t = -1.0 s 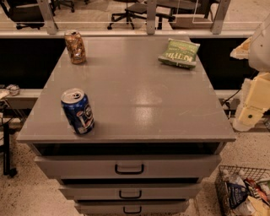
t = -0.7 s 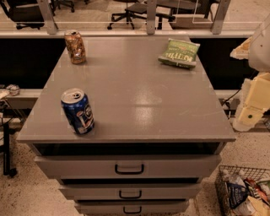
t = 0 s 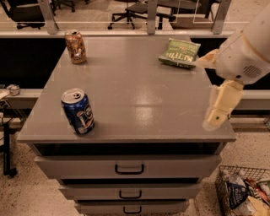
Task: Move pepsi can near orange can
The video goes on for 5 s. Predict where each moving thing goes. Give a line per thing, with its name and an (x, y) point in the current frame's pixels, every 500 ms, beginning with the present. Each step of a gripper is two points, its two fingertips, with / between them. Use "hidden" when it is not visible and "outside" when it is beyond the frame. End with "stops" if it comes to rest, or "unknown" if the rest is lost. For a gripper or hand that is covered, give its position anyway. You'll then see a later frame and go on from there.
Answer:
blue pepsi can: (78, 111) (78, 111) (78, 111) (78, 111) (78, 111) (78, 111) (78, 111) (75, 112) (79, 103) (80, 95) (85, 84)
robot gripper: (208, 127)/(194, 63) (173, 128)/(164, 67) (140, 129)/(138, 70) (116, 129)/(122, 75) (95, 133)/(110, 81) (76, 134)/(95, 86) (59, 127)/(78, 87) (56, 113)/(66, 89) (62, 103)/(69, 81) (62, 94)/(70, 72) (67, 81)/(76, 61)

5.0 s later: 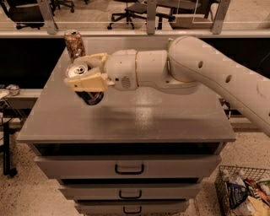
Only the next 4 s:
blue pepsi can: (85, 84) (95, 65) (97, 56) (95, 53) (94, 51) (94, 50) (94, 49) (98, 48) (98, 48)
robot gripper: (67, 81)/(76, 61) (76, 61)/(87, 44) (79, 51)/(91, 37) (80, 46)/(91, 34) (80, 44)/(92, 33) (80, 43)/(92, 32) (80, 41)/(93, 32) (78, 49)/(103, 29) (77, 50)/(106, 28)

